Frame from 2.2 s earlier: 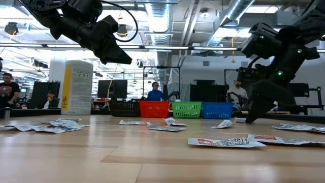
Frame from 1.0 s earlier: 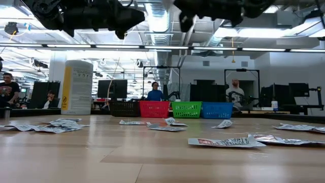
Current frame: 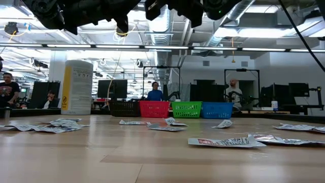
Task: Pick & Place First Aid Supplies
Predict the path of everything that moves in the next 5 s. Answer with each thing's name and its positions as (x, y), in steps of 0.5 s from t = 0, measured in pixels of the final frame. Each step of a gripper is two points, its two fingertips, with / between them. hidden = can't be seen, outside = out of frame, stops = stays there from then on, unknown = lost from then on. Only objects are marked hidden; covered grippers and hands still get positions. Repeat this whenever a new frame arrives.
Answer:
small white first aid packet: hidden hidden (141, 1) (139, 1) (139, 2) (140, 6) (144, 45) (150, 71) hidden hidden hidden
robot's left gripper: outside outside outside outside outside (140, 4)/(140, 4) (145, 39)/(145, 39) (156, 72)/(156, 72) (153, 77)/(154, 77) (155, 74)/(157, 74) (147, 60)/(149, 59)
robot's right gripper: outside outside outside outside outside outside (170, 17)/(168, 22) (212, 47)/(210, 51) (230, 68)/(230, 71) (254, 86)/(254, 88) (260, 90)/(259, 91)

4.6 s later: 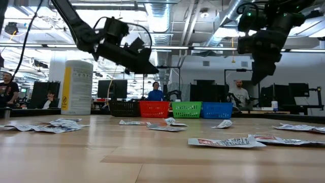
small white first aid packet: (295, 126) (295, 126) (295, 125) (297, 124) (276, 108) (236, 80) hidden hidden hidden hidden hidden
robot's left gripper: (155, 72)/(158, 71) (144, 59)/(146, 58) (137, 63)/(139, 61) (139, 62)/(140, 59) (139, 61)/(140, 59) (144, 46)/(145, 43) (146, 10)/(144, 4) outside outside stops
robot's right gripper: (253, 82)/(253, 85) (264, 95)/(262, 96) (297, 117)/(292, 117) (306, 138)/(300, 136) (289, 127)/(289, 126) (214, 66)/(214, 66) outside outside outside outside outside

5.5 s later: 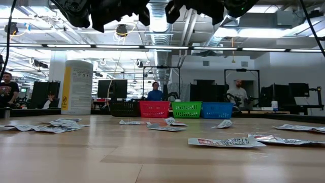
small white first aid packet: (157, 1) (156, 4) (154, 37) (154, 68) (156, 88) (157, 98) hidden hidden hidden hidden hidden
small white first aid packet: (295, 127) (295, 127) (295, 127) (295, 127) (295, 127) (295, 127) (295, 127) (294, 127) (294, 128) (292, 128) (278, 127)
flat white first aid packet: (294, 128) (294, 128) (294, 128) (294, 128) (294, 128) (294, 128) (294, 128) (294, 128) (294, 128) (293, 128) (284, 128)
robot's left gripper: outside (154, 2)/(153, 1) (151, 36)/(151, 36) (156, 72)/(156, 72) (151, 81)/(152, 81) (153, 84)/(155, 83) (149, 78)/(151, 76) (143, 62)/(144, 59) stops
robot's right gripper: outside outside (165, 33)/(163, 38) (189, 72)/(189, 75) (206, 81)/(207, 84) (216, 83)/(216, 86) (268, 100)/(266, 103) (274, 112)/(274, 114) (287, 128)/(285, 127) (291, 141)/(288, 139) (276, 137)/(276, 137)

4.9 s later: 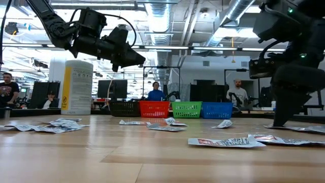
small white first aid packet: (284, 127) (251, 120) (209, 88) (180, 54) (171, 40) (167, 33) (167, 33) (166, 32) (165, 34) (158, 49) (152, 68)
flat white first aid packet: (288, 128) (269, 128) stops
white printed sachet: (317, 130) (313, 130) (310, 131) stops
robot's left gripper: (143, 62)/(144, 60) (145, 61)/(146, 58) (147, 57)/(148, 53) (151, 46)/(151, 40) (154, 41)/(155, 34) (157, 33)/(158, 25) (168, 37)/(169, 30) (169, 35)/(169, 32) (168, 34)/(168, 34) (158, 57)/(159, 56) (153, 78)/(153, 78)
robot's right gripper: (280, 138)/(280, 137) (243, 116)/(243, 116) (207, 84)/(207, 84) (183, 53)/(183, 53) (174, 36)/(174, 36) (171, 32)/(171, 32) (170, 30)/(170, 30) (170, 29)/(170, 29) (169, 29)/(171, 31) (175, 40)/(179, 41) (178, 44)/(181, 45)

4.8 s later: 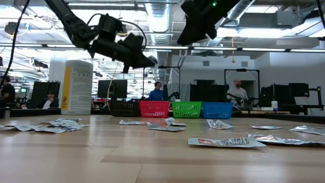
small white first aid packet: (151, 63) (152, 75) (153, 87) hidden hidden hidden hidden hidden hidden hidden hidden
robot's left gripper: (154, 65)/(154, 65) (153, 86)/(153, 86) (154, 83)/(154, 83) (152, 80)/(155, 78) (132, 68)/(133, 66) (103, 82)/(104, 80) (82, 100)/(82, 97) (83, 100)/(84, 98) (83, 99)/(84, 97) (73, 98)/(74, 95) (64, 107)/(65, 105)

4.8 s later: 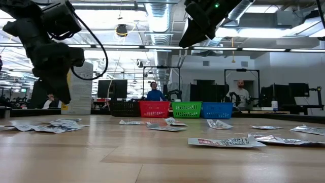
small white first aid packet: (69, 120) (69, 120) (69, 120) (73, 120) (73, 120) (78, 118) (91, 112) (104, 107) (119, 95) (134, 74) (144, 62)
robot's left gripper: (68, 102)/(68, 100) (57, 118)/(58, 118) (59, 119)/(60, 118) (64, 115)/(66, 114) (71, 119)/(73, 118) (72, 121)/(73, 121) (82, 118)/(82, 118) (98, 110)/(98, 110) (115, 97)/(115, 97) (136, 70)/(136, 70) (141, 60)/(141, 60)
robot's right gripper: (180, 47)/(182, 48) (180, 47)/(182, 48) (180, 47)/(182, 48) (180, 47)/(182, 48) (180, 47)/(182, 48) (180, 47)/(182, 48) (180, 47)/(182, 48) (179, 46)/(182, 48) (179, 43)/(181, 45) (184, 48)/(187, 50) (186, 47)/(189, 49)

